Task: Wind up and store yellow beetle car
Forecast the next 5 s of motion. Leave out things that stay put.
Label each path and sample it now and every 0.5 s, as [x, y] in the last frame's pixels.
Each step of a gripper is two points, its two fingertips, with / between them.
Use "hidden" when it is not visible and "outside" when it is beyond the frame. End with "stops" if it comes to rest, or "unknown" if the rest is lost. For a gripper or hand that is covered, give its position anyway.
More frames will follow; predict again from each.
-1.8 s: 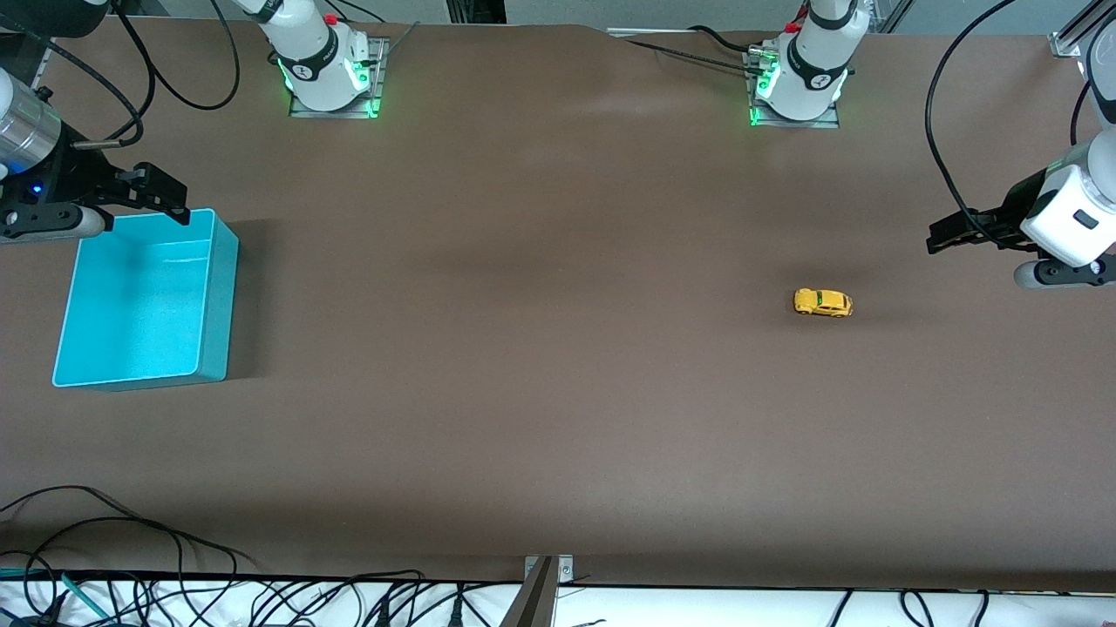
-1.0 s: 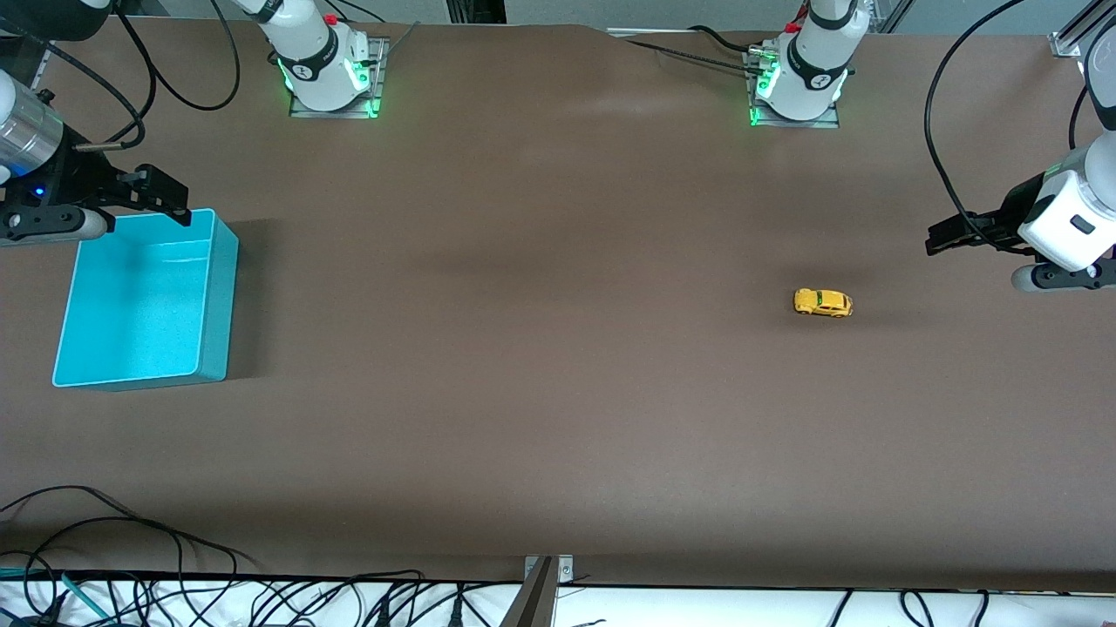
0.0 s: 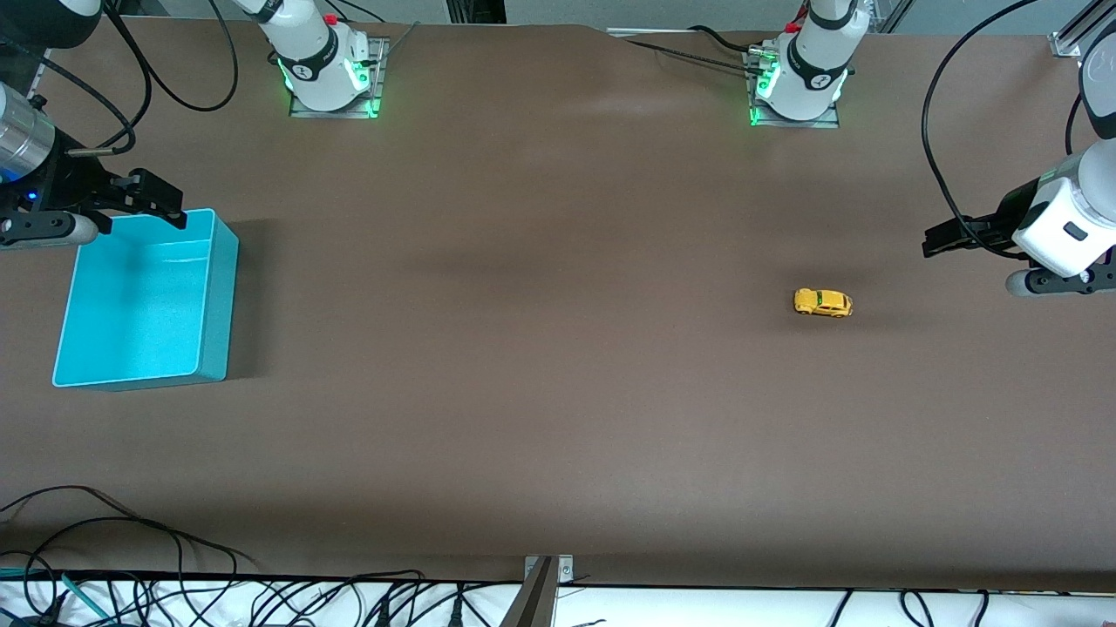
robot's left gripper: [927, 249]/[989, 245] [926, 251]/[987, 246] [926, 251]/[987, 246] [924, 252]/[986, 246] [910, 270]/[961, 242] [882, 295]/[910, 252] [864, 321]/[871, 274] [835, 327]/[834, 285] [827, 331]/[823, 291] [822, 321]/[820, 292] [822, 318]/[820, 298]

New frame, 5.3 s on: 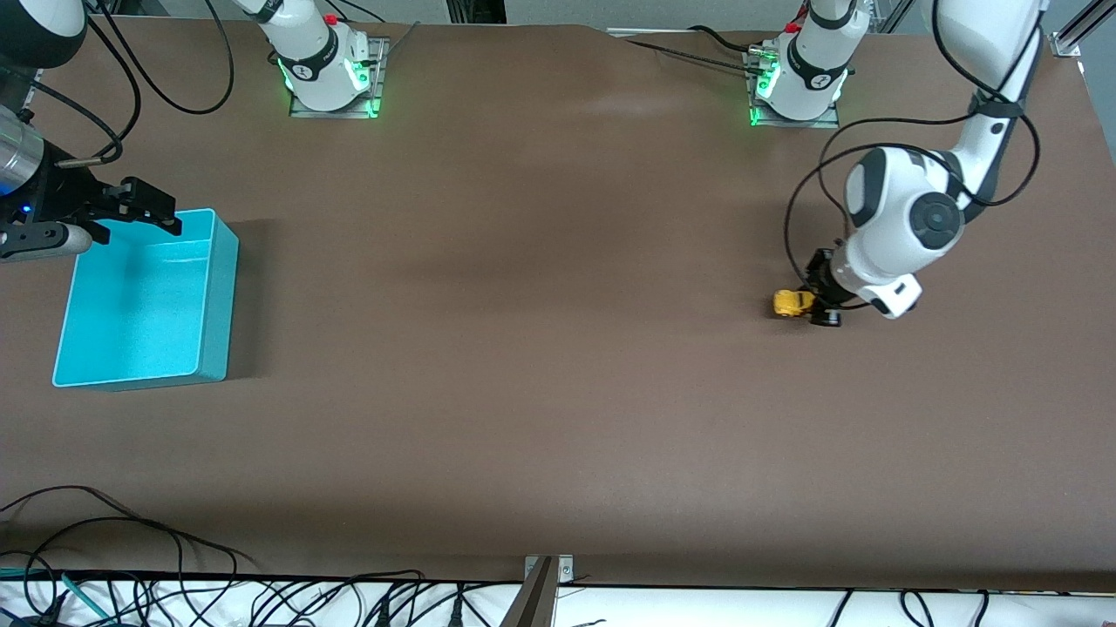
yellow beetle toy car: [802, 305] [766, 304] [730, 303] [763, 311] [796, 313] [819, 316] [828, 317] [771, 310] [609, 291] [378, 265] [275, 252]
robot's left gripper: [803, 314]/[801, 293] [730, 301]/[730, 281] [715, 310]/[714, 290] [761, 319]/[759, 299] [794, 323]/[793, 302] [819, 326]/[818, 305] [827, 326]/[826, 306] [840, 344]/[837, 303] [847, 348]/[844, 304] [864, 345]/[876, 299] [876, 344]/[908, 304]

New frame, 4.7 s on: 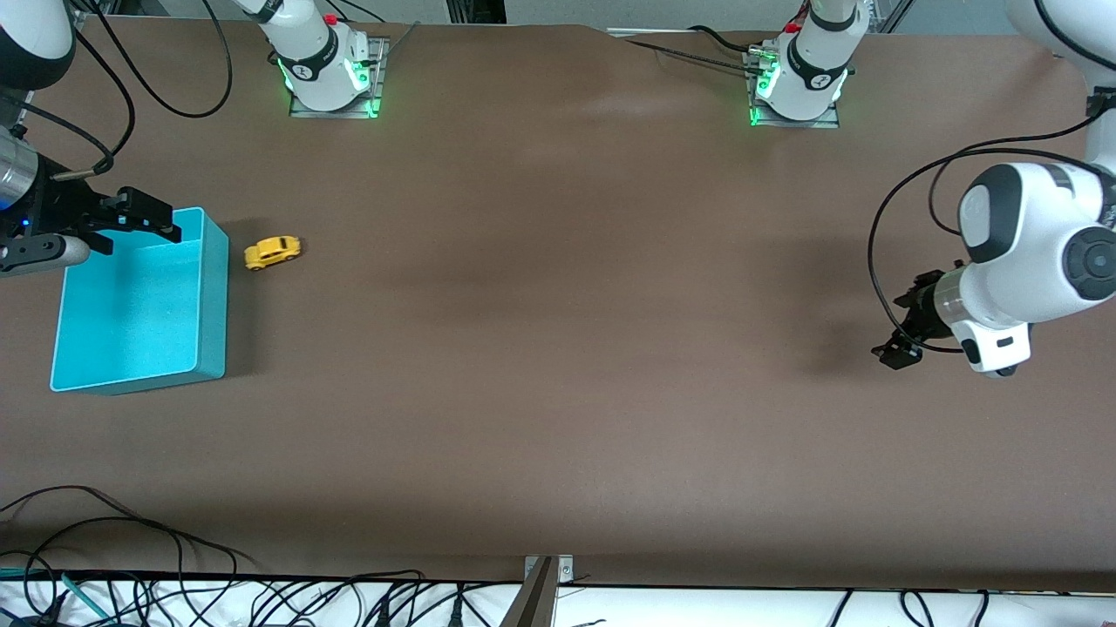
robot's left gripper: [875, 350]/[896, 305] [886, 332]/[927, 299] [901, 311]/[956, 296] [913, 282]/[972, 275] stops
robot's right gripper: [114, 247]/[176, 236] [127, 251]/[188, 238] [170, 292]/[227, 280] [219, 292]/[270, 281] [245, 265]/[290, 246] [235, 266]/[266, 228] [245, 269]/[262, 226] [257, 268]/[268, 226] [262, 264]/[269, 225] [267, 262]/[273, 224] [275, 265]/[280, 229]

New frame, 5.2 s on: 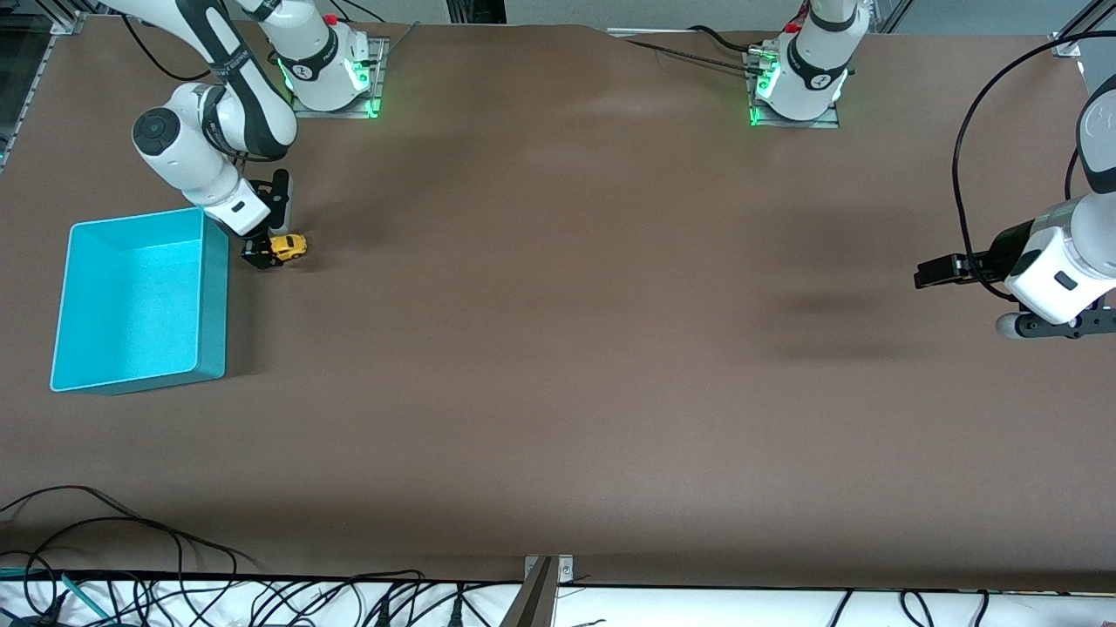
yellow beetle toy car: [279, 251] [275, 254] [260, 254] [211, 252] [162, 250] [134, 254] [145, 268] [155, 282] [162, 293] stops
robot's right gripper: [276, 264]/[280, 232] [276, 261]/[278, 243] [263, 261]/[265, 241] [230, 265]/[229, 244] [164, 261]/[162, 240] [137, 258]/[134, 237] [145, 277]/[141, 257] [150, 294]/[147, 274] [165, 300]/[161, 279] [163, 305]/[156, 267] [128, 311]/[131, 266]

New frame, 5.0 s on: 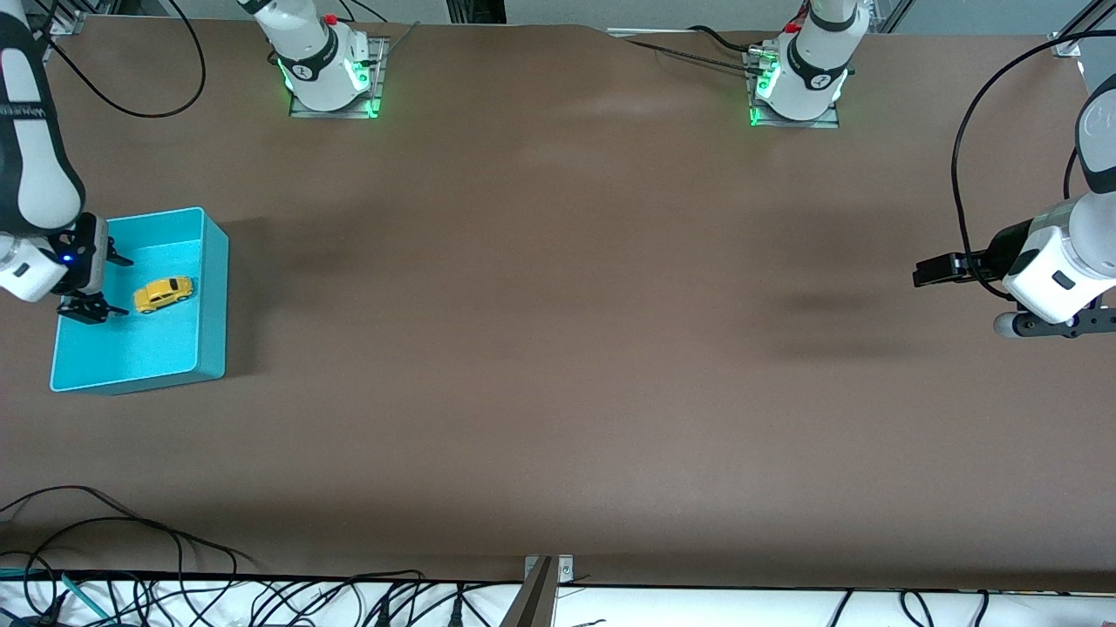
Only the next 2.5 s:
robot's right gripper: [126, 311]/[130, 265] [110, 306]/[135, 257] [128, 281]/[174, 241] [157, 237]/[215, 213] [131, 229]/[195, 219] [121, 236]/[187, 227]

